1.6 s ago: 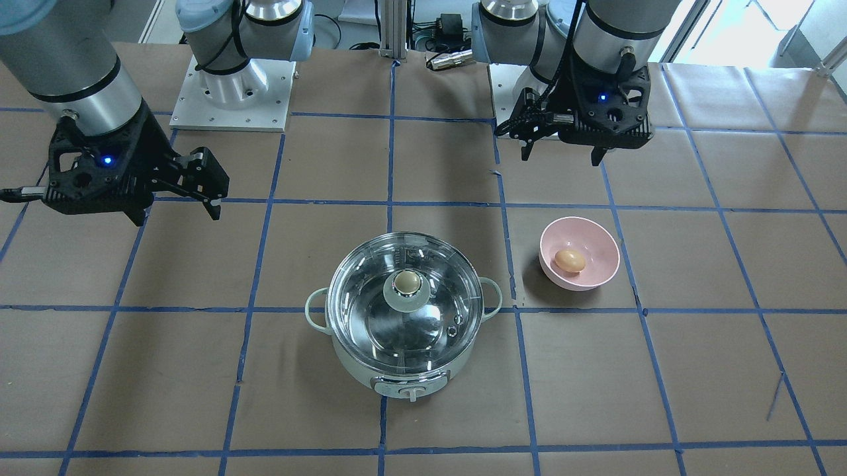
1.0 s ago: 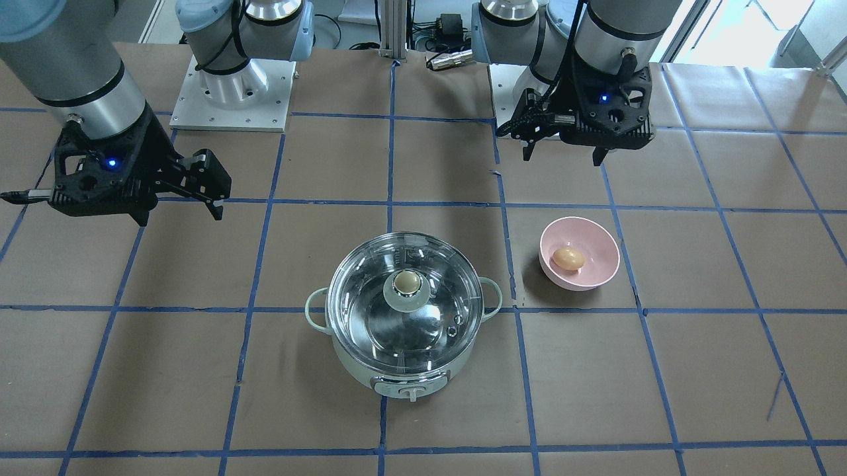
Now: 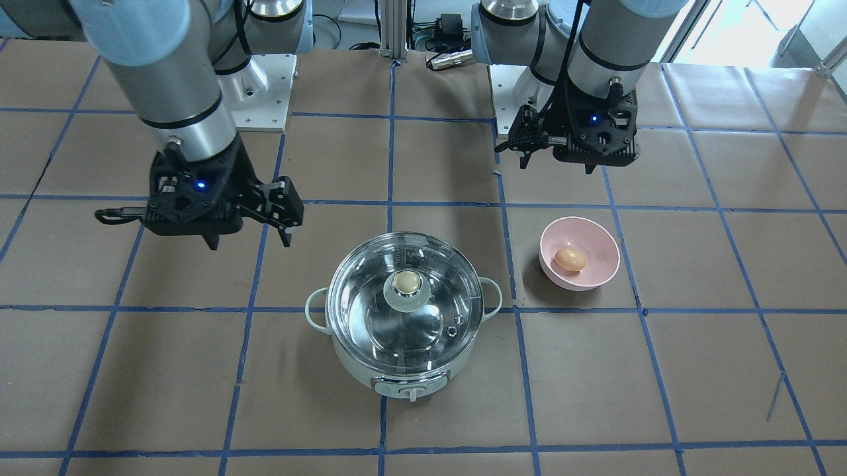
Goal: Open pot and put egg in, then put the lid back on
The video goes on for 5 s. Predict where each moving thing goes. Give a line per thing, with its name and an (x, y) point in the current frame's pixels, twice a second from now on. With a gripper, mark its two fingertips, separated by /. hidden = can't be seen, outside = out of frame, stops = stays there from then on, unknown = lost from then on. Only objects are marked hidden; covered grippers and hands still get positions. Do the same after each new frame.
glass pot lid with knob: (404, 301) (404, 301) (404, 301) (404, 301) (404, 301) (404, 301) (404, 301) (404, 301) (403, 301) (363, 296) (324, 292)
robot's left gripper: (585, 176)/(527, 172) (602, 219)/(553, 216) (608, 246)/(562, 245) (605, 252)/(560, 251) (603, 260)/(558, 259) (600, 264)/(556, 263) (599, 264)/(555, 263) (598, 263)/(554, 262) (595, 258)/(551, 257) stops
robot's right gripper: (304, 253)/(238, 254) (357, 276)/(293, 274) (383, 286)/(320, 284) (383, 287)/(320, 285) (381, 287)/(321, 286) (400, 288)/(344, 284) (432, 291)/(375, 283) (434, 295)/(381, 287) (419, 296)/(389, 291) (410, 291)/(379, 286) (349, 279)/(315, 274)

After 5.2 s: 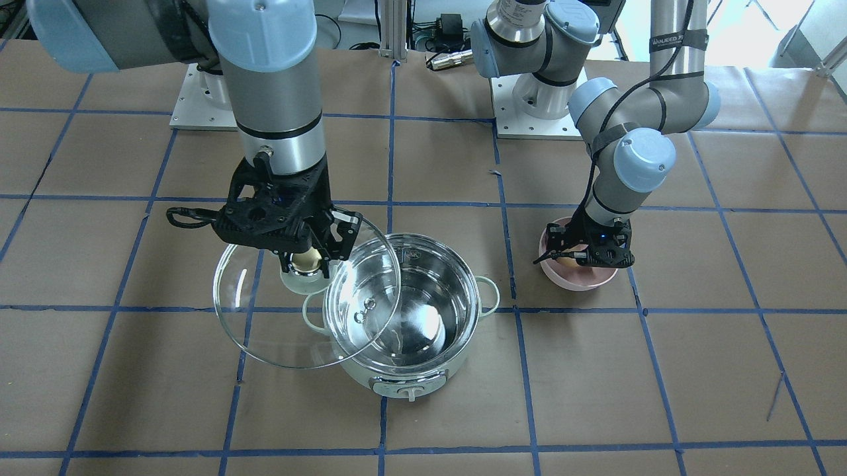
glass pot lid with knob: (307, 290) (260, 281) (213, 272) (194, 269) (181, 268) (168, 266) (156, 264) (143, 263) (141, 260) (148, 257) (162, 256)
brown egg: (570, 260) (570, 260) (570, 260) (577, 249) (586, 236) (553, 248) (494, 278) (435, 309) (410, 321) stops
robot's left gripper: (584, 257)/(554, 255) (584, 257)/(556, 256) (584, 258)/(556, 257) (595, 258)/(565, 257) (605, 231)/(570, 229) (575, 243)/(540, 243) (482, 280)/(445, 282) (437, 299)/(402, 300) (428, 314)/(394, 314) (441, 305)/(387, 305) (489, 238)/(429, 237)
robot's right gripper: (324, 276)/(289, 271) (262, 268)/(225, 262) (213, 256)/(174, 252) (199, 255)/(160, 250) (195, 255)/(155, 251) (165, 251)/(124, 248) (161, 249)/(120, 247) (157, 249)/(116, 247) (156, 249)/(115, 247) (161, 245)/(121, 243) (173, 240)/(134, 238)

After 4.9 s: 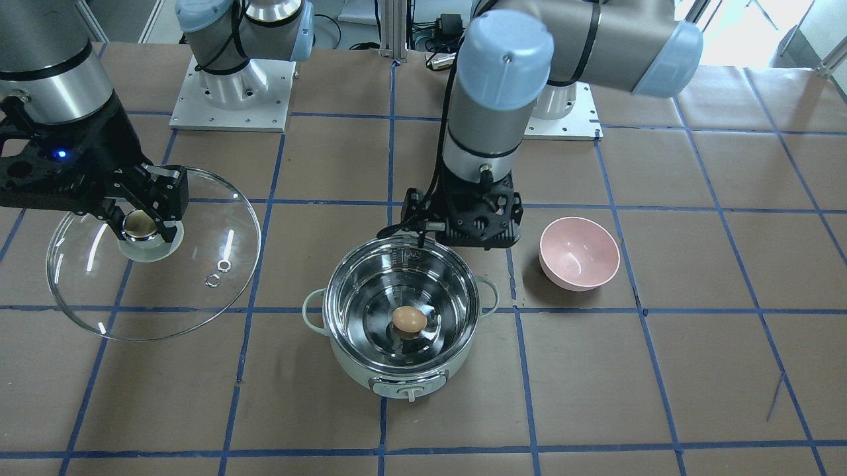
glass pot lid with knob: (153, 254) (233, 272) (312, 289) (379, 301) (404, 295) stops
robot's left gripper: (482, 247)/(422, 245) (541, 188)/(479, 187) (579, 168)/(517, 164) (590, 164)/(528, 161) stops
robot's right gripper: (171, 240)/(131, 238) (223, 244)/(185, 241) (328, 277)/(293, 272) (395, 293)/(363, 287) (419, 291)/(389, 285) (421, 293)/(391, 287) (420, 293)/(390, 288) (419, 292)/(388, 287) (419, 293)/(383, 287) (383, 294)/(337, 289) (279, 266)/(210, 260)

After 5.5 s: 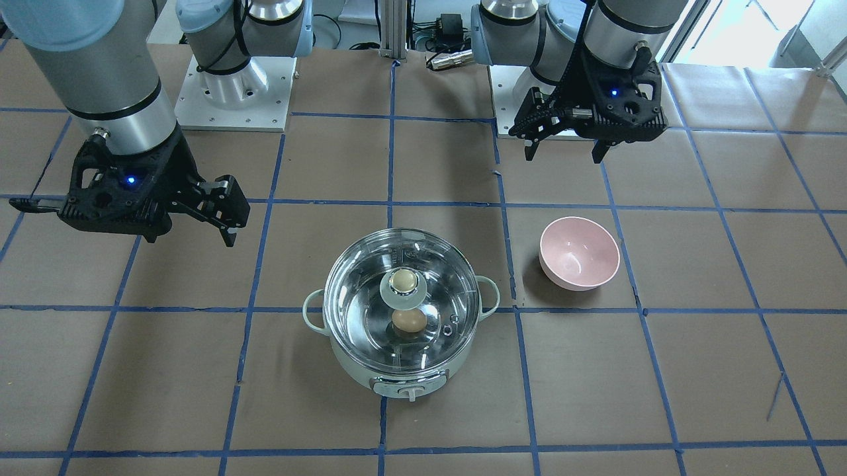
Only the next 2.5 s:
robot's right gripper: (231, 245)/(159, 241) (241, 237)/(171, 234) (246, 236)/(178, 234) (250, 236)/(183, 235) stops

